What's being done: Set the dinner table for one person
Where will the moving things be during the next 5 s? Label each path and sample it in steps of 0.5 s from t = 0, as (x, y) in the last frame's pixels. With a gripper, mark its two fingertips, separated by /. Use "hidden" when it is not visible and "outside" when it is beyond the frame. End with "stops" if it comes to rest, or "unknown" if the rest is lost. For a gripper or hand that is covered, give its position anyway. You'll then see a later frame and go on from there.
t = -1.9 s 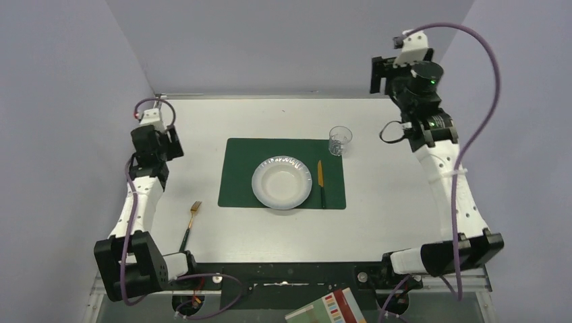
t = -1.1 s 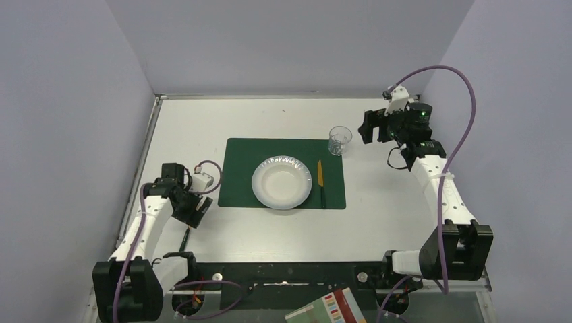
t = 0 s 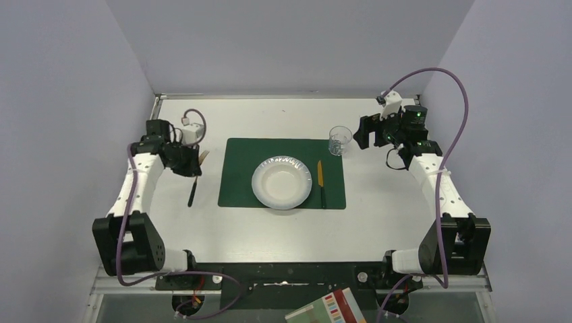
gold fork with dark handle: (198, 178) (230, 188) (241, 183) (260, 189) (260, 189) (260, 189) (260, 189) (260, 189) (260, 189) (260, 189) hidden
robot's left gripper: (201, 174)/(201, 174) (233, 183)/(233, 183) (245, 177)/(245, 177) (243, 161)/(242, 159) (188, 155)/(208, 162) (173, 156)/(183, 156) (220, 173)/(233, 185) (244, 189)/(256, 202) (246, 194)/(256, 202) (247, 198)/(255, 205) (250, 202)/(253, 204)
robot's right gripper: (354, 136)/(375, 129) (355, 140)/(375, 134) (364, 140)/(383, 135) (362, 141)/(381, 137) (368, 140)/(372, 139) (344, 146)/(363, 137) (342, 157)/(362, 144) (348, 154)/(369, 143) stops

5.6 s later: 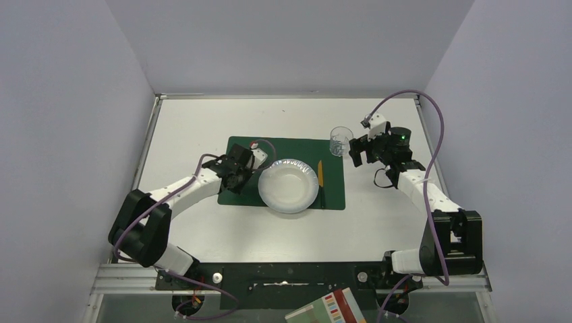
robot's left gripper: (236, 186)/(237, 186) (221, 184)/(222, 185) (241, 186)/(242, 186) (236, 192)/(237, 192) (239, 195)/(240, 195) (247, 194)/(248, 194) (249, 195)/(251, 195) (240, 196)/(244, 196) (239, 196)/(247, 195) (241, 192)/(241, 192) (240, 191)/(241, 191)

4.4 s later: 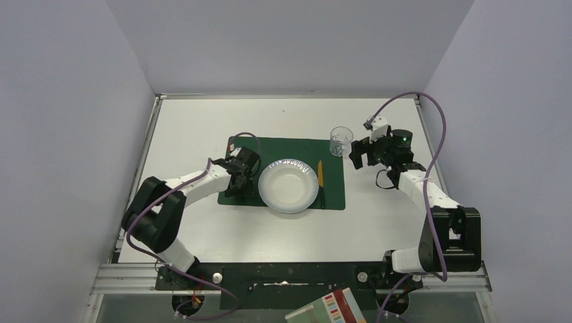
robot's left gripper: (236, 195)/(244, 194) (241, 191)/(242, 191) (238, 195)/(239, 195) (244, 196)/(245, 196) (246, 195)/(247, 195) (245, 195)/(248, 195) (242, 194)/(251, 194) (246, 166)/(252, 165) (262, 181)/(268, 180) stops
robot's right gripper: (349, 155)/(370, 146) (349, 155)/(370, 146) (349, 155)/(370, 146) (350, 155)/(370, 146) (350, 155)/(370, 146) (349, 156)/(370, 146) (349, 156)/(370, 146) (349, 137)/(370, 130) (302, 186)/(310, 179) (311, 190)/(322, 181) (315, 188)/(323, 183)

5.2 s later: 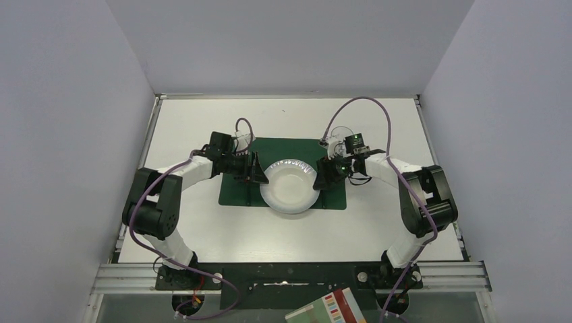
robot's left gripper: (260, 183)/(268, 182) (261, 186)/(267, 186) (265, 184)/(267, 184) (265, 183)/(266, 183) (263, 183)/(265, 182) (260, 182)/(265, 181) (255, 172)/(269, 171) (226, 152)/(226, 152) (232, 165)/(232, 165) (233, 170)/(233, 170) (233, 179)/(233, 179)
robot's right gripper: (313, 188)/(321, 184) (311, 185)/(314, 184) (308, 181)/(308, 181) (307, 181)/(308, 181) (305, 180)/(307, 180) (302, 177)/(309, 173) (304, 152)/(313, 145) (329, 171)/(329, 171) (333, 192)/(333, 192) stops

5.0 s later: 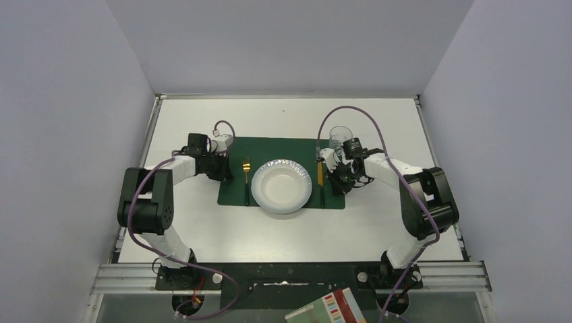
robot's left gripper: (234, 179)/(234, 179) (238, 184)/(238, 184) (239, 166)/(239, 166) (238, 153)/(238, 153) (237, 159)/(237, 159) (237, 161)/(237, 161) (236, 162)/(236, 162) (236, 164)/(236, 164) (235, 166)/(236, 166) (237, 173)/(238, 173) (233, 165)/(235, 165)

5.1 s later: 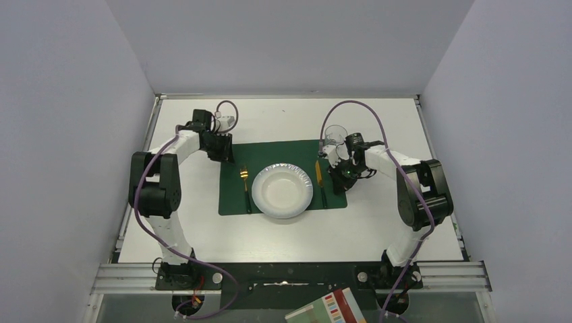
robot's left gripper: (233, 163)/(234, 163) (230, 155)/(231, 155) (229, 155)/(230, 155) (229, 155)/(231, 155) (229, 154)/(231, 154) (218, 151)/(222, 151) (171, 133)/(186, 129) (172, 143)/(188, 137) (185, 150)/(186, 149) stops
robot's right gripper: (335, 193)/(335, 193) (334, 194)/(334, 194) (334, 195)/(334, 195) (333, 199)/(334, 197) (334, 191)/(335, 189) (325, 189)/(326, 187) (336, 154)/(359, 142) (323, 124)/(336, 122) (335, 189)/(335, 189) (322, 198)/(322, 198) (330, 195)/(330, 195)

